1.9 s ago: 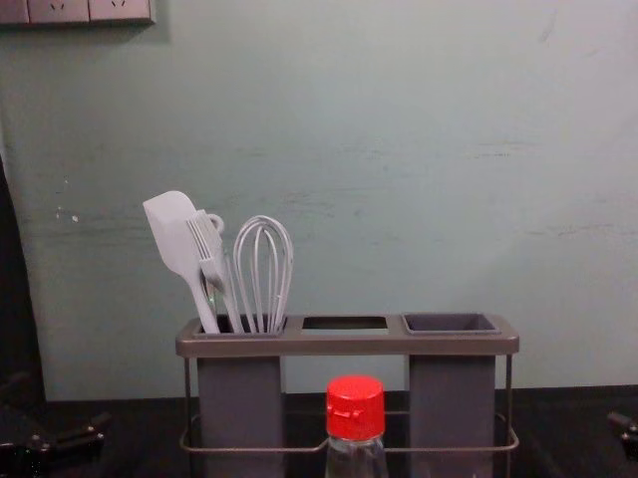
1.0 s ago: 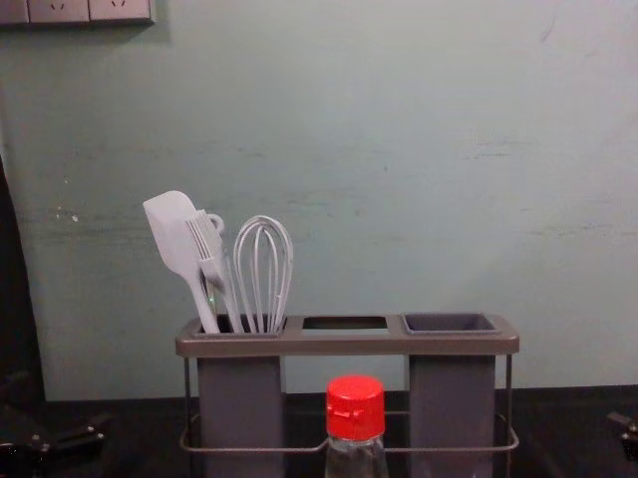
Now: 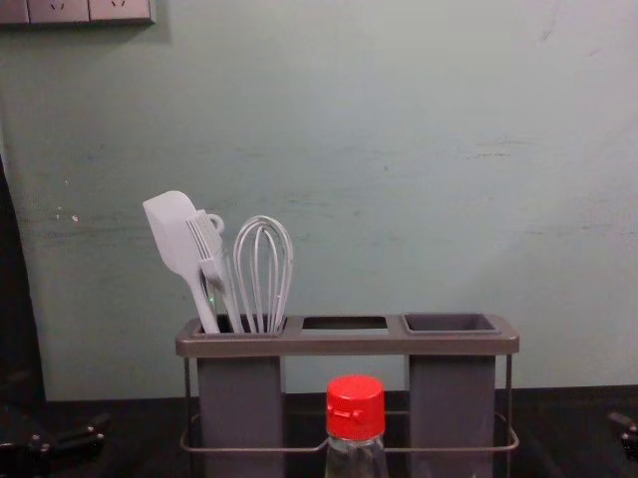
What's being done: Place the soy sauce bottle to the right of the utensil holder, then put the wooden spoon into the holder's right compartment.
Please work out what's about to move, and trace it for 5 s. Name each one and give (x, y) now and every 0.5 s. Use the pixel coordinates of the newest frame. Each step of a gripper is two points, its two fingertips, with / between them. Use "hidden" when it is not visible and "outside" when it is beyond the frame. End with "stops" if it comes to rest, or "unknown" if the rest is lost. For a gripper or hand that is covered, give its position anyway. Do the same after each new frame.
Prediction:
robot's right gripper: (617, 425)/outside (617, 425)/outside (617, 419)/outside (630, 359)/outside outside outside (557, 336)/(621, 258) (493, 416)/(550, 323) (425, 465)/(481, 385) (351, 455)/(411, 389) (299, 437)/(362, 376)

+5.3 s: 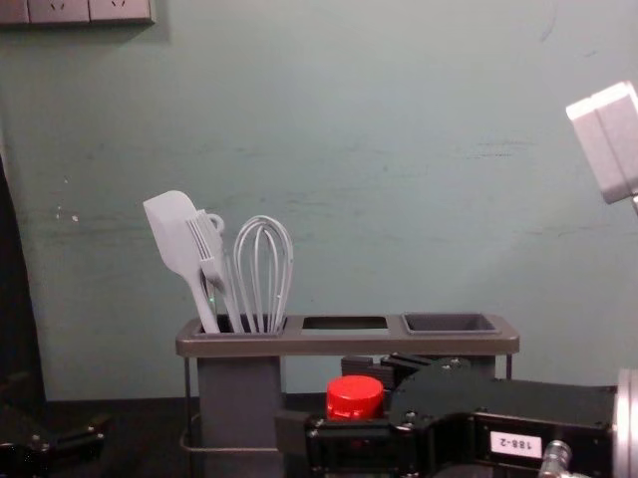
red-capped soy sauce bottle: (356, 430) (356, 430) (360, 428) (364, 419) (496, 408) hidden hidden (613, 397) (602, 397) (588, 397) (580, 398)
robot's right gripper: (282, 433)/(345, 374) (275, 430)/(338, 371) (285, 417)/(327, 378) (290, 397)/(314, 374) (389, 357)/(412, 333) (604, 338)/(625, 317) (612, 318)/(634, 305) (565, 312)/(585, 301) (542, 315)/(563, 304) (528, 316)/(550, 305) (525, 313)/(546, 303)

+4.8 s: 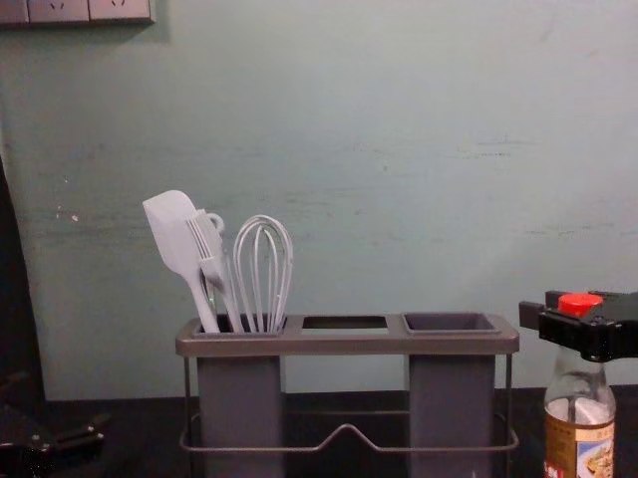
robot's right gripper: (526, 314)/(548, 303) (526, 312)/(547, 303) (512, 318)/(559, 297) (508, 320)/(567, 292) (535, 261)/(597, 224) (542, 191)/(605, 151) (460, 273)/(519, 220) (418, 437)/(493, 393) outside outside outside

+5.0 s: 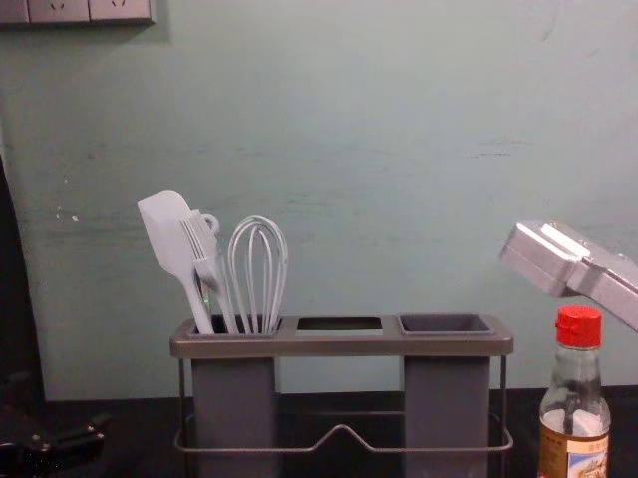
wooden spoon: hidden hidden hidden hidden hidden hidden hidden hidden hidden (462, 346) (447, 221)
robot's right gripper: outside outside outside outside outside outside outside outside (398, 434)/(456, 395) (389, 290)/(448, 254) (383, 122)/(446, 98)

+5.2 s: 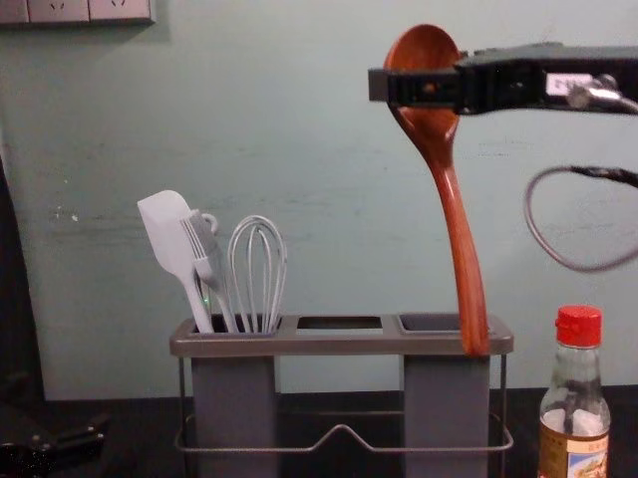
wooden spoon: (442, 171) (422, 149) (416, 178) (417, 206) (432, 226) (436, 251) (440, 276) (444, 301) (428, 311) (415, 319) (412, 319)
robot's right gripper: (376, 86)/(439, 66) (368, 65)/(426, 52) (364, 107)/(419, 95) (363, 144)/(417, 130) (383, 157)/(438, 142) (395, 184)/(450, 166) (405, 218)/(460, 197) (401, 236)/(456, 215) (398, 242)/(453, 220) (394, 242)/(460, 216) (423, 224)/(497, 195)

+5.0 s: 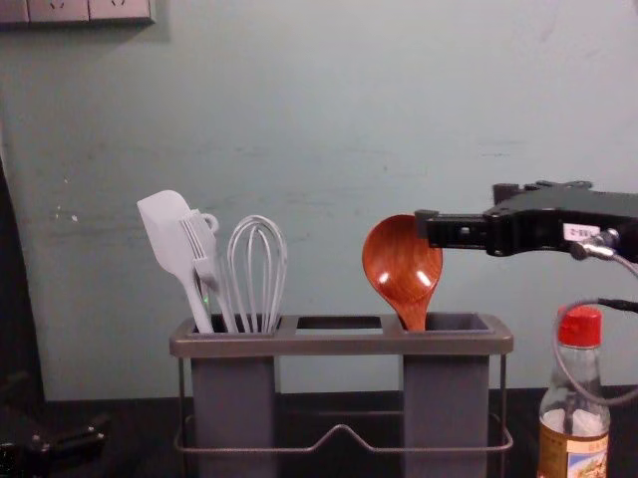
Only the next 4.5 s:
robot's right gripper: (423, 224)/(497, 195) (476, 261)/(563, 228) (500, 389)/(594, 349) (506, 421)/(603, 387) (512, 412)/(610, 381) stops

